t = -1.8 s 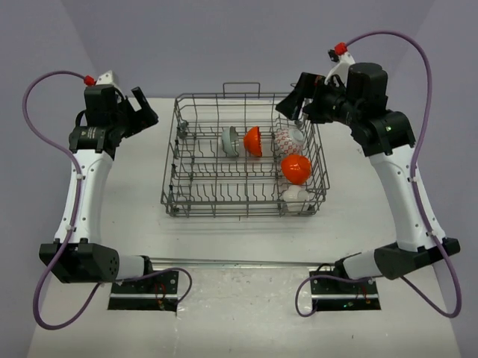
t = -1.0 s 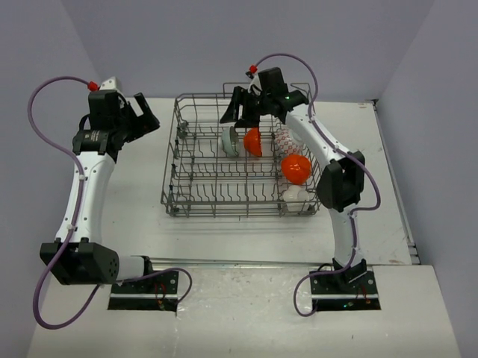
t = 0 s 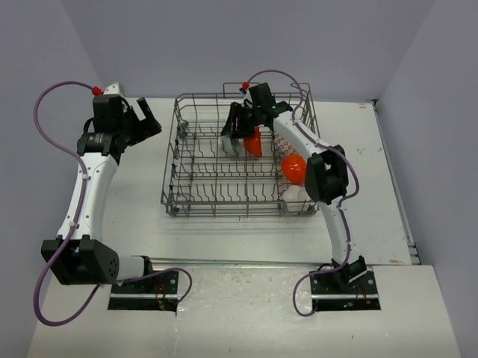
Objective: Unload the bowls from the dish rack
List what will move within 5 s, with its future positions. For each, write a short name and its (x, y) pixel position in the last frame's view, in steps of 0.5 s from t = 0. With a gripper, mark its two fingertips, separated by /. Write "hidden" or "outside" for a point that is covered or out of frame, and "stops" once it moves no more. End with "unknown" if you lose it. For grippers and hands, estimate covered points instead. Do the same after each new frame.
pale green bowl: (230, 142) (230, 142) (230, 141) (230, 141) (231, 143) (229, 134) (248, 123) (293, 116) (343, 122) (367, 153) (371, 166)
robot's left gripper: (134, 137)/(159, 125) (134, 137)/(159, 125) (133, 139)/(158, 127) (133, 140)/(158, 128) (134, 144)/(159, 133) (132, 145)/(158, 134) (133, 145)/(158, 134) (137, 139)/(161, 129) (147, 134)/(170, 124) stops
robot's right gripper: (222, 135)/(231, 137) (222, 134)/(228, 136) (224, 138)/(227, 139) (224, 138)/(224, 138) (228, 136)/(228, 136) (229, 129)/(229, 130) (228, 118)/(228, 118) (248, 84)/(248, 84) (335, 111)/(335, 111) (359, 147)/(359, 147) (358, 164)/(358, 164)

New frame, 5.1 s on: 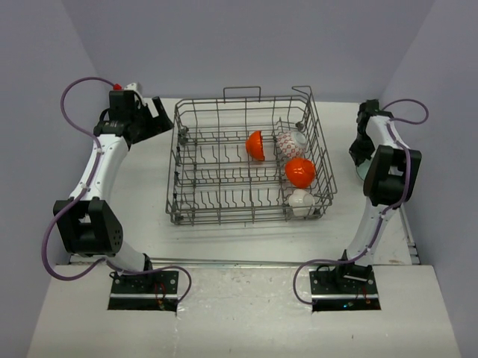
orange bowl: (255, 145) (255, 145) (255, 145) (255, 145) (255, 145) (255, 145) (255, 145) (255, 146) (255, 132) (253, 101) (313, 83)
robot's left gripper: (150, 134)/(173, 125) (150, 138)/(172, 129) (149, 138)/(172, 129) (149, 142)/(172, 133) (149, 146)/(172, 137) (149, 146)/(171, 137) (148, 146)/(171, 137) (148, 146)/(171, 136) (150, 148)/(173, 138) (150, 146)/(173, 137) (150, 143)/(172, 134)
robot's right gripper: (359, 165)/(359, 165) (359, 162)/(370, 167) (321, 59)/(347, 66) (261, 93)/(274, 98) (251, 132)/(264, 138) (250, 136)/(261, 140) (248, 136)/(258, 140) (249, 143)/(249, 143) (252, 131)/(252, 131) (252, 94)/(252, 95) (299, 67)/(299, 67)

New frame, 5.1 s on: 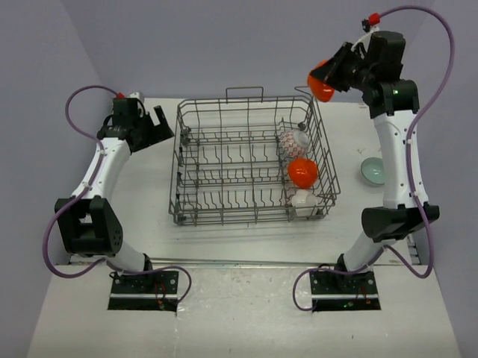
orange bowl: (322, 81) (375, 142) (372, 164) (373, 168) stops
robot's left gripper: (150, 143)/(173, 134) (156, 143)/(179, 134) (171, 126)/(193, 119) (209, 126)/(230, 122) (232, 131)/(252, 129) (254, 137)/(272, 135) (272, 141)/(288, 134) (276, 143)/(291, 136) (280, 144)/(295, 138) (283, 141)/(292, 136) (288, 135)/(294, 131)
robot's right gripper: (313, 73)/(313, 73) (363, 135)/(364, 135) (360, 161)/(361, 161) (359, 166)/(361, 167) (356, 166)/(365, 170) (357, 148)/(373, 156) (333, 126)/(349, 134) (332, 126)/(348, 134) (332, 133)/(349, 140) (331, 139)/(348, 146) (331, 142)/(348, 150)

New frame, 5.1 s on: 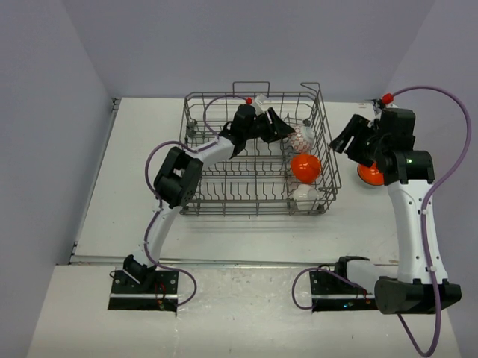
gray wire dish rack: (255, 155) (255, 155) (254, 152) (254, 148) (256, 145) (258, 144) (256, 148) (256, 148) (256, 147) stops
robot's left gripper: (288, 135)/(294, 131) (288, 136)/(294, 131) (287, 133)/(294, 129) (288, 131)/(296, 125) (292, 129)/(300, 123) (293, 131)/(300, 127) (277, 145)/(284, 142) (265, 157)/(276, 152) (273, 124)/(287, 123) (275, 138)/(289, 136) (279, 157)/(294, 155)
robot's right gripper: (332, 144)/(349, 152) (332, 152)/(343, 158) (325, 158)/(325, 158) (324, 157)/(325, 157) (326, 156)/(326, 157) (326, 157)/(326, 157) (327, 158)/(328, 158) (330, 157)/(331, 158) (330, 155)/(330, 155) stops

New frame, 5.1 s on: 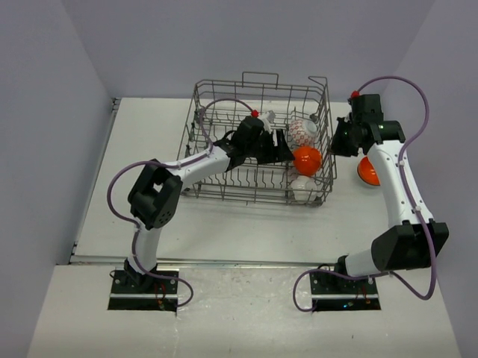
orange bowl: (307, 160) (306, 159) (306, 159) (306, 159) (306, 159) (307, 159) (308, 158) (310, 155) (311, 152) stops
robot's left gripper: (279, 160)/(294, 158) (285, 158)/(299, 156) (292, 160)/(305, 159) (293, 165)/(306, 164) (295, 161)/(309, 160) (295, 161)/(309, 161) (295, 158)/(309, 158) (301, 155)/(312, 155) (304, 151)/(316, 151) (305, 151)/(311, 150) (312, 148)/(312, 148)

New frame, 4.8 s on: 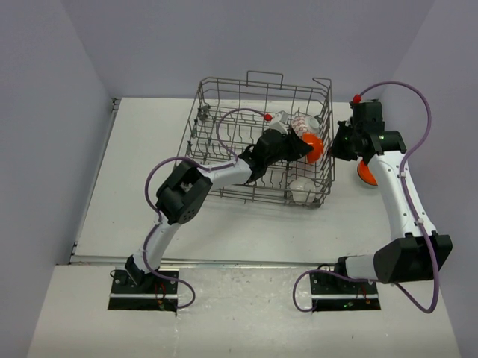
orange bowl: (311, 148) (309, 149) (306, 139) (300, 118) (267, 103) (194, 109) (144, 137) (132, 161) (126, 165) stops
robot's left gripper: (309, 148)/(311, 147) (309, 148)/(310, 147) (309, 140)/(310, 140) (304, 113)/(304, 113) (280, 102)/(280, 102) (208, 99)/(208, 99) (152, 128)/(152, 128) (144, 157)/(144, 157) (138, 159)/(138, 159) (133, 162)/(145, 156) (148, 125)/(164, 113)
robot's right gripper: (330, 153)/(330, 153) (330, 154)/(330, 154) (330, 154)/(330, 154) (330, 154)/(330, 154) (326, 151)/(339, 156) (328, 135)/(345, 142) (316, 128)/(333, 134) (316, 131)/(333, 136) (318, 135)/(335, 141) (318, 138)/(335, 144) (319, 141)/(337, 146)

